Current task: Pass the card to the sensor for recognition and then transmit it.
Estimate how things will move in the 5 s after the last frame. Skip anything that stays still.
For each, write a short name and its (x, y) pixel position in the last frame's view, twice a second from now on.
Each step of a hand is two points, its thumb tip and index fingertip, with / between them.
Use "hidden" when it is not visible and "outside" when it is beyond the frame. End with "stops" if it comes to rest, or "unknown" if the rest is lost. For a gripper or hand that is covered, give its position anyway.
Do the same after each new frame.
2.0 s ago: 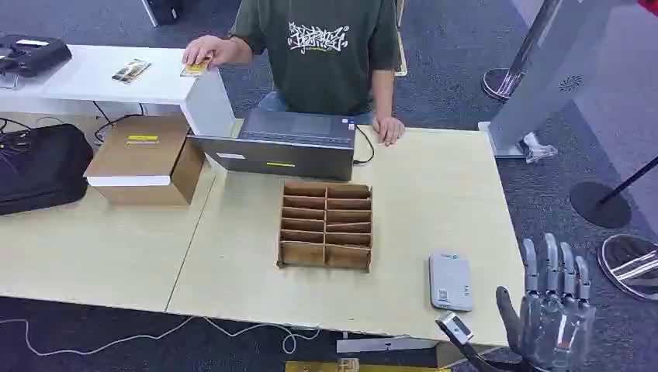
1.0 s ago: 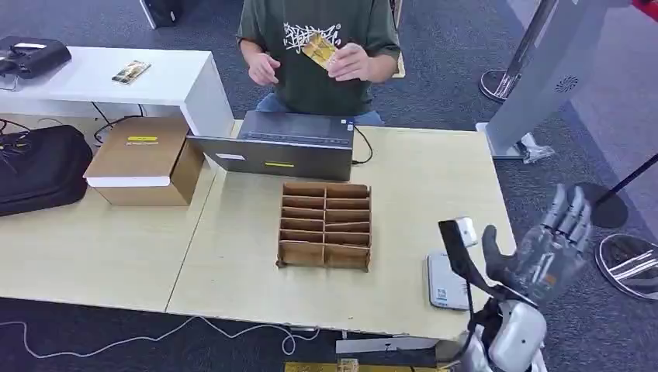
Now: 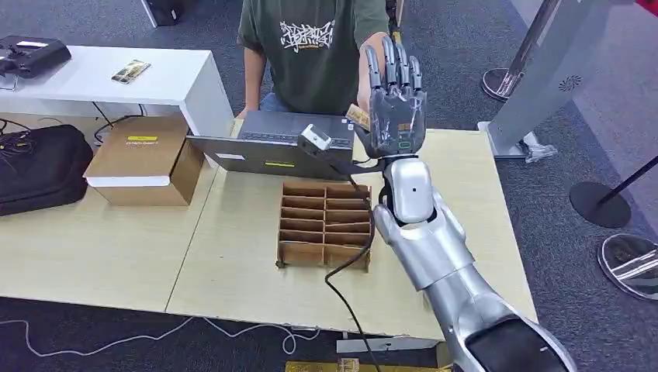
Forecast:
gold card: (363, 118) (364, 101) (365, 116) (370, 125) (380, 116) (393, 112) (402, 116) (414, 134) (433, 163) (456, 192) (474, 220)
robot hand: (357, 125)/(369, 48) (358, 111)/(364, 37) (365, 125)/(376, 56) (371, 134)/(386, 63) (384, 123)/(389, 92) (395, 117)/(401, 101) (405, 122)/(410, 109) (422, 141)/(423, 127) (443, 169)/(443, 156) (467, 199)/(467, 185) (484, 227)/(486, 213)
human hand on the right: (368, 111)/(368, 121) (367, 95)/(367, 104) (369, 110)/(368, 119) (375, 117)/(371, 124) (385, 112)/(378, 120) (388, 122)/(382, 129) (379, 141)/(383, 151) (381, 148)/(386, 157) stops

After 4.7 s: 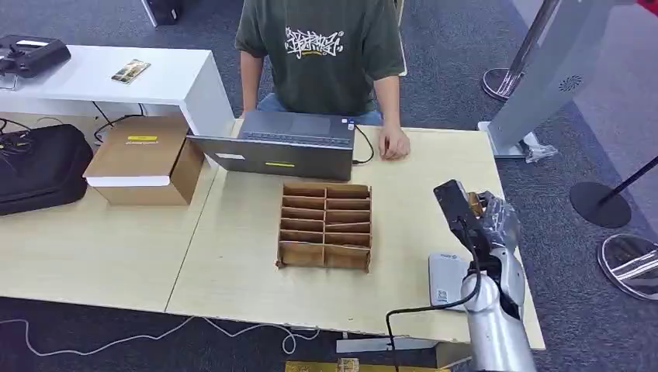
gold card: (466, 203) (479, 230) (490, 253) (490, 266) (476, 270) (456, 273) (481, 245) (478, 242) (451, 252) (436, 261) (429, 267)
grey card reader: (450, 282) (450, 282) (450, 282) (449, 282) (440, 283) (424, 286) stops
robot hand: (476, 211)/(477, 197) (490, 238)/(492, 224) (502, 260)/(504, 247) (502, 273)/(504, 259) (488, 278)/(490, 265) (468, 280)/(470, 267) (493, 254)/(498, 240) (490, 251)/(494, 236) (464, 260)/(467, 245) (448, 268)/(450, 253) (440, 273)/(442, 258)

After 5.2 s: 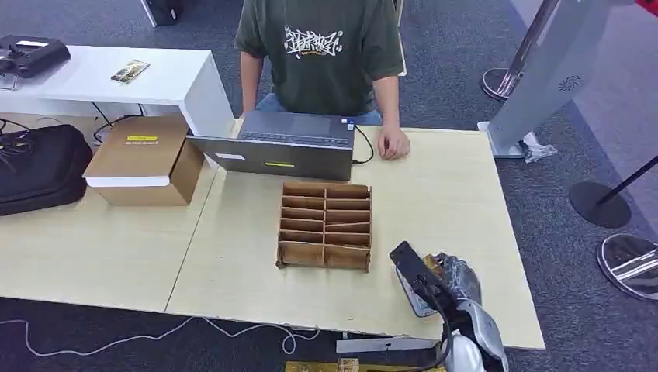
gold card: (426, 268) (427, 269) (428, 270) (429, 272) (434, 265) (447, 229) (462, 195) (439, 173) (371, 157) (360, 122) (314, 101)
robot hand: (437, 274)/(438, 260) (438, 275)/(439, 261) (439, 276)/(440, 262) (440, 278)/(442, 264) (446, 272)/(449, 258) (467, 236)/(467, 222) (470, 202)/(476, 190) (440, 179)/(447, 169) (373, 161)/(377, 150) (360, 128)/(366, 115) (362, 125)/(369, 95)
human hand on the right: (381, 150)/(387, 157) (381, 150)/(387, 157) (381, 150)/(387, 157) (381, 150)/(387, 157) (381, 150)/(387, 157) (383, 146)/(389, 153) (400, 126)/(401, 134) (418, 110)/(417, 120) (376, 141)/(383, 149) (366, 117)/(364, 126) (323, 97)/(321, 105)

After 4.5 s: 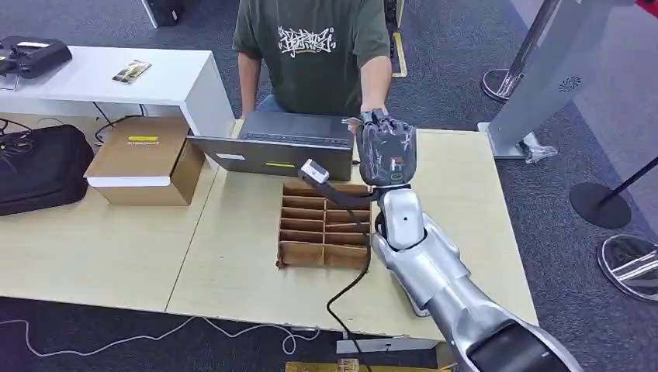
gold card: (360, 122) (314, 101) (269, 80) (224, 64) (182, 63) stops
robot hand: (360, 128)/(366, 115) (362, 125)/(369, 95) (364, 121)/(372, 75) (366, 119)/(375, 59) (368, 123)/(378, 62) (389, 149)/(408, 90) (430, 177)/(463, 122) (470, 206)/(505, 145) (486, 241)/(524, 182) (435, 279)/(461, 220) (397, 291)/(416, 231)
human hand on the right: (366, 117)/(364, 126) (323, 97)/(321, 105) (279, 77)/(277, 83) (244, 61)/(244, 66) (241, 58)/(248, 66) (378, 117)/(383, 126) (381, 134)/(388, 139) stops

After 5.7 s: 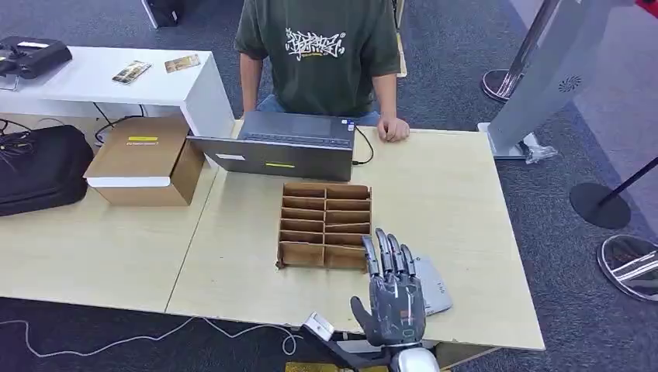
robot hand: (355, 299)/(366, 237) (345, 281)/(354, 222) (347, 274)/(359, 218) (337, 269)/(335, 215) (339, 266)/(334, 214) (348, 265)/(344, 214) (358, 265)/(355, 213) (367, 265)/(366, 213) (370, 264)/(369, 211) (367, 262)/(367, 208) (362, 265)/(366, 209)

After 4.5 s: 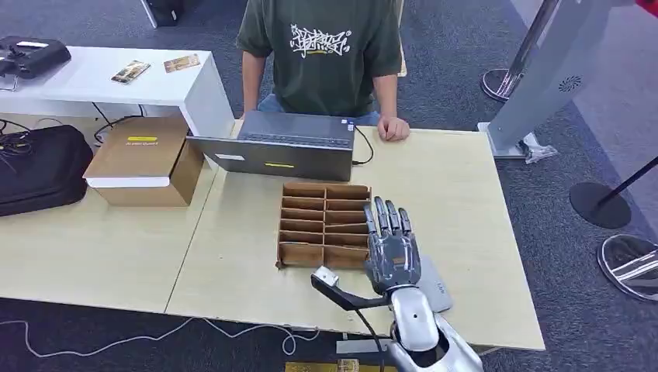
robot hand: (367, 262)/(367, 208) (362, 265)/(366, 209) (357, 268)/(365, 210) (355, 270)/(365, 214) (354, 273)/(363, 217) (347, 270)/(356, 216) stops

